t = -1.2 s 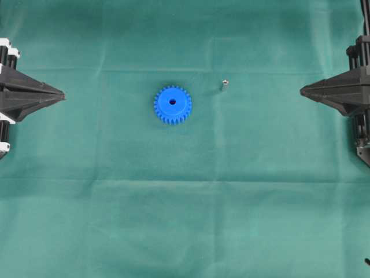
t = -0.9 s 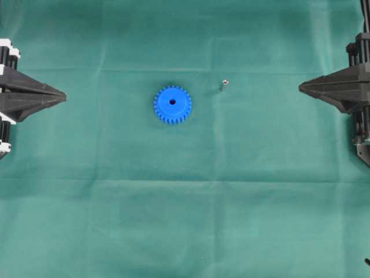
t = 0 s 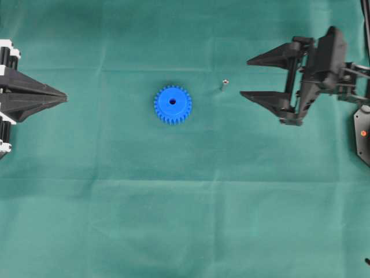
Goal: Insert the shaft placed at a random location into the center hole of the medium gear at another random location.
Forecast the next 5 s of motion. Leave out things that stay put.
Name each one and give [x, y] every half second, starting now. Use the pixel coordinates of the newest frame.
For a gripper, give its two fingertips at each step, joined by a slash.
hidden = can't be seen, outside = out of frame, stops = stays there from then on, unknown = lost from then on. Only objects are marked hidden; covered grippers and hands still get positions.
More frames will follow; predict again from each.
small metal shaft: [224, 85] [224, 85] [224, 85] [224, 82] [224, 78] [208, 81] [182, 89] [168, 93] [168, 96] stops
robot's right gripper: [237, 96]/[244, 60] [217, 99]/[226, 67] [218, 86]/[221, 77] [219, 83]/[220, 78] [221, 73]/[222, 68] [213, 74]/[215, 69] [176, 87]/[177, 82] [161, 91]/[162, 86] [163, 95]/[164, 90] [162, 95]/[163, 90] [165, 93]/[166, 88]

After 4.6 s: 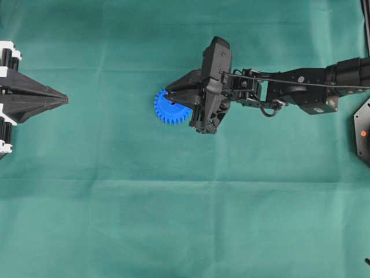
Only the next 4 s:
small metal shaft: [168, 96] [171, 96] [171, 97] [172, 100] stops
robot's right gripper: [163, 95]/[164, 90] [165, 93]/[166, 88] [165, 95]/[166, 90] [166, 99]/[167, 94] [166, 101]/[167, 96] [166, 101]/[167, 96] [162, 115]/[168, 87] [159, 116]/[165, 85] [161, 105]/[167, 71]

